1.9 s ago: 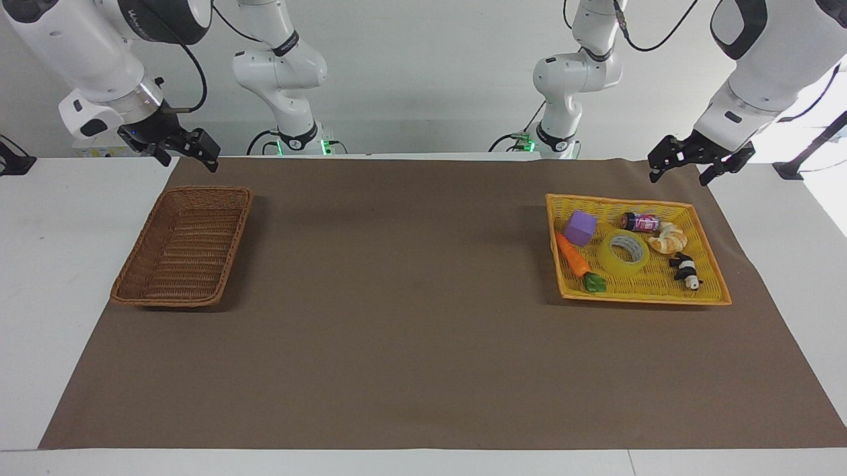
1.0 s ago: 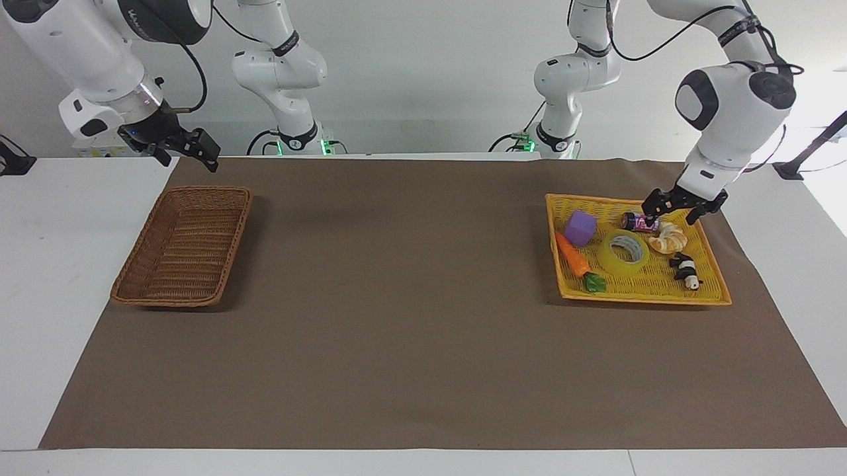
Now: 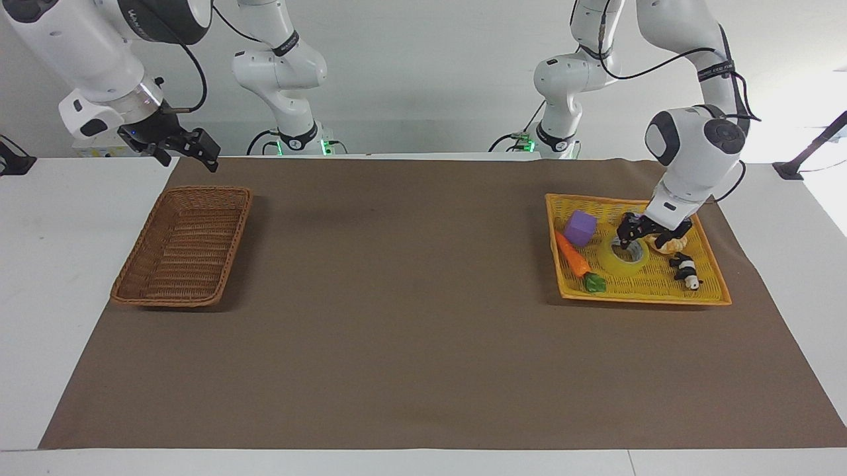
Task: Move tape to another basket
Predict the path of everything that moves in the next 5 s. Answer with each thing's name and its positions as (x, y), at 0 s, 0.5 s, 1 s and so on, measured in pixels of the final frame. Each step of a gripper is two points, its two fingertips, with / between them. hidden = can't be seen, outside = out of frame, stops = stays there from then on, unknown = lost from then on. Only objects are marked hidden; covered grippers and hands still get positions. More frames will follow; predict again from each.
yellow tape roll: (623, 253) (623, 253) (623, 253) (623, 253) (623, 253) (623, 253) (617, 251) (611, 236) (478, 215) (454, 208) (449, 206)
robot's left gripper: (625, 248)/(657, 246) (618, 248)/(649, 247) (622, 249)/(651, 248) (625, 252)/(653, 250) (620, 254)/(648, 252) (619, 256)/(643, 255) (626, 257)/(634, 256) (623, 244)/(632, 243) (479, 222)/(488, 222) (462, 215)/(471, 215) (458, 215)/(467, 214)
robot's right gripper: (169, 162)/(213, 168) (169, 162)/(213, 168) (169, 162)/(213, 168) (169, 162)/(213, 168) (169, 162)/(213, 168) (169, 162)/(213, 168) (169, 162)/(213, 168) (169, 162)/(213, 168) (169, 162)/(213, 168) (162, 160)/(206, 165) (233, 165)/(271, 149)

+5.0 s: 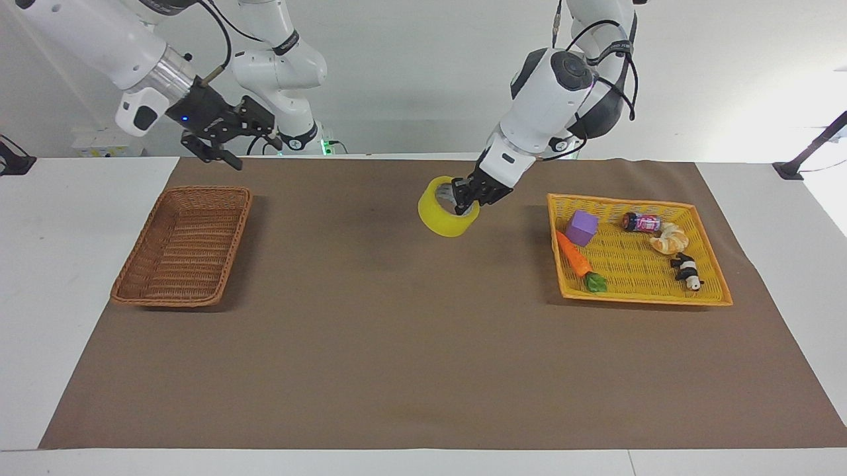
yellow tape roll: (449, 206) (447, 210) (447, 209) (447, 209) (447, 208) (447, 207) (444, 207) (379, 211) (259, 202) (201, 208) (198, 219)
robot's left gripper: (458, 215)/(466, 215) (458, 218)/(466, 218) (458, 217)/(466, 216) (457, 217)/(466, 216) (458, 216)/(466, 215) (458, 215)/(466, 214) (457, 212)/(479, 209) (605, 207)/(638, 193) (712, 192)/(747, 182) (694, 194)/(732, 185) (691, 184)/(731, 177)
robot's right gripper: (243, 166)/(280, 148) (366, 198)/(389, 174) (403, 218)/(422, 196) (423, 216)/(443, 195) (423, 217)/(439, 199) (428, 213)/(438, 201) (427, 212)/(438, 200) (372, 218)/(383, 206) (226, 209)/(232, 197) (174, 211)/(179, 200) (180, 223)/(186, 212)

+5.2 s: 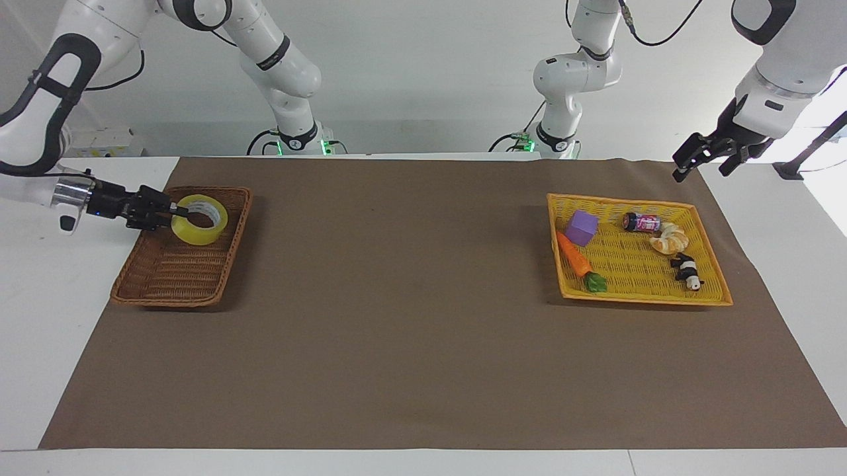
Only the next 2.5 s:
robot's left gripper: (678, 177)/(721, 171) (669, 167)/(714, 163) (660, 173)/(704, 169) stops
robot's right gripper: (181, 224)/(187, 214) (186, 228)/(192, 217) (177, 231)/(189, 212) (158, 215)/(187, 190) (173, 185)/(216, 170) (155, 168)/(204, 166)

